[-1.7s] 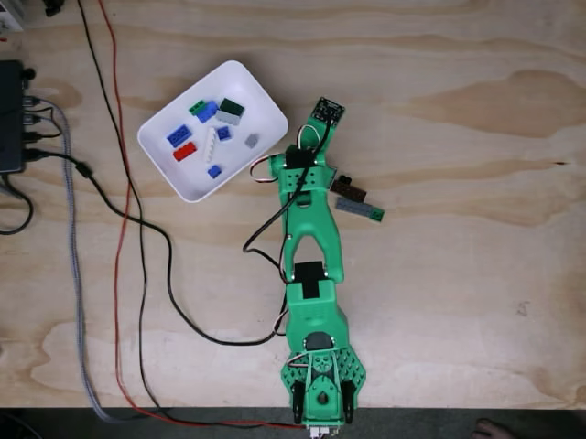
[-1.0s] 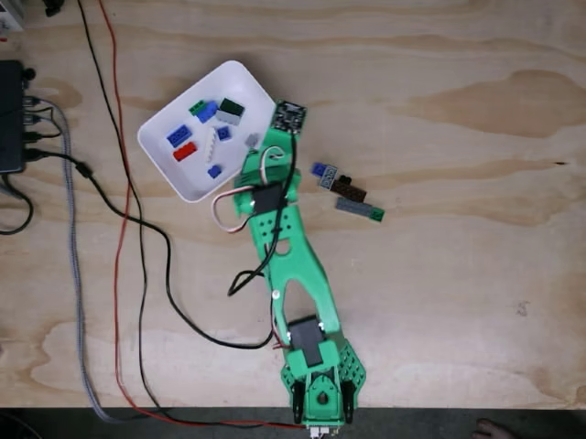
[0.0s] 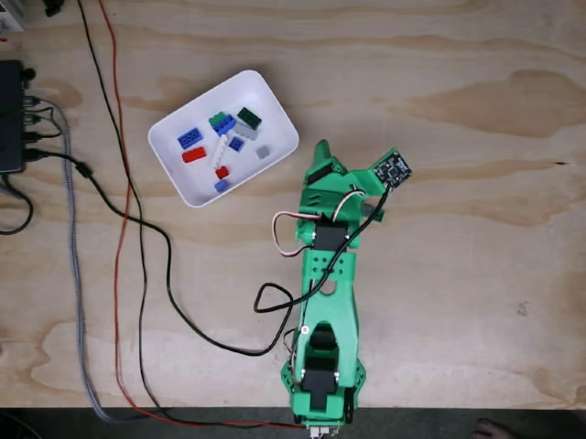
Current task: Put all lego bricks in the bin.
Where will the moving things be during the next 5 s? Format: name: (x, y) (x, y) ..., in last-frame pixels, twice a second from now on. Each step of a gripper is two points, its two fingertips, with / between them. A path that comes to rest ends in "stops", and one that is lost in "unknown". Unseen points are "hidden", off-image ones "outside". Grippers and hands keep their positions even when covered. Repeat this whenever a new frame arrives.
square blue brick: hidden hidden hidden hidden hidden (199, 152) hidden (225, 160) stops
long gray brick: (353, 207) (353, 207) (353, 207) (353, 207) (353, 207) (353, 207) (353, 207) (353, 207) (360, 197) stops
long brown brick: hidden (349, 191) (349, 191) (349, 191) (350, 191) (350, 191) (350, 191) (350, 191) (362, 178) (366, 174) (366, 174)
small black brick: hidden hidden hidden hidden hidden (345, 180) (345, 180) (345, 180) (361, 163) (367, 158) (367, 158)
gripper: (339, 160)/(329, 144) (339, 186)/(337, 175) (325, 177)/(327, 165) (315, 176)/(317, 164) (315, 175)/(316, 170) (195, 140)/(188, 138) (242, 133)/(221, 119) (311, 216)/(292, 207) (342, 191)/(326, 186) (336, 180)/(330, 178) (272, 144)/(266, 143)

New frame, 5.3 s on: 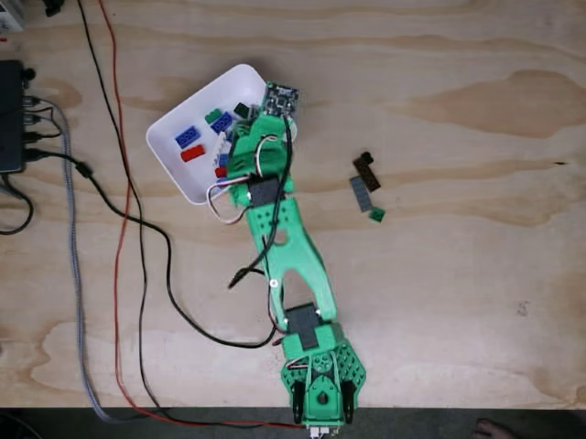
long gray brick: (361, 194) (361, 194) (361, 194) hidden hidden hidden (238, 133) stops
long brown brick: (366, 174) (366, 174) (376, 168) (422, 140) (469, 112) (492, 99) stops
small black brick: (367, 158) (367, 158) (380, 152) (443, 122) (505, 91) (534, 79) stops
gripper: (260, 126)/(253, 124) (296, 161)/(278, 153) (372, 230)/(351, 226) (390, 197)/(370, 193) (343, 198)/(338, 197) (243, 135)/(236, 136) (244, 145)/(217, 136) (339, 230)/(324, 219) (377, 218)/(364, 208) (385, 215)/(383, 213) (385, 213)/(369, 203)

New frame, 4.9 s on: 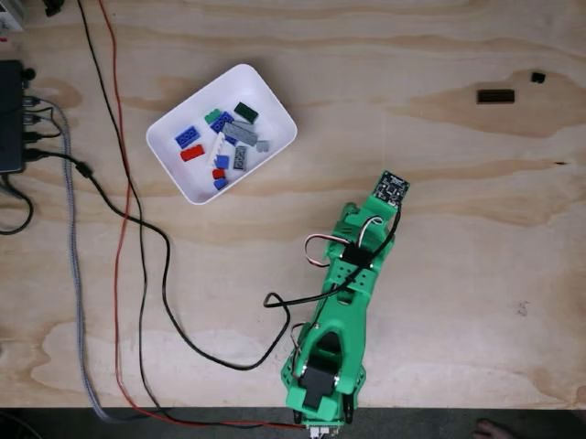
long brown brick: (495, 96) (495, 96) (495, 96) (495, 96) (495, 96) (495, 96) (449, 138) (388, 193) (388, 193) hidden (396, 189)
small black brick: (537, 78) (537, 78) (537, 78) (537, 78) (537, 78) hidden hidden (421, 174) stops
gripper: (377, 212)/(364, 203) (402, 208)/(386, 201) (393, 200)/(388, 198) (251, 154)/(245, 153) (246, 153)/(229, 146) (284, 227)/(269, 220) (294, 220)/(281, 214) (339, 226)/(322, 222) (352, 197)/(336, 185) (377, 206)/(362, 192) (397, 208)/(379, 198)

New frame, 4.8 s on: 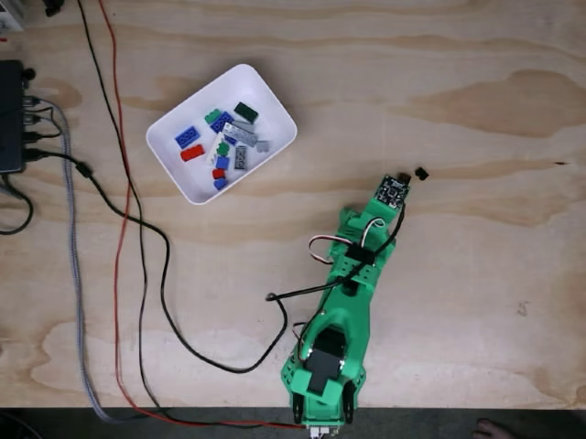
long brown brick: (396, 189) hidden (247, 174) (214, 165) (197, 157) stops
small black brick: (421, 174) (421, 174) (421, 174) (421, 174) (421, 174) (421, 173) (422, 172) (409, 171) (377, 168) hidden hidden
gripper: (380, 216)/(363, 205) (409, 185)/(393, 177) (350, 156)/(344, 154) (228, 173)/(219, 171) (305, 182)/(286, 172) (387, 189)/(371, 179) (431, 179)/(416, 168) (435, 177)/(428, 171) (373, 163)/(368, 160) (243, 160)/(236, 158) (276, 156)/(262, 152)

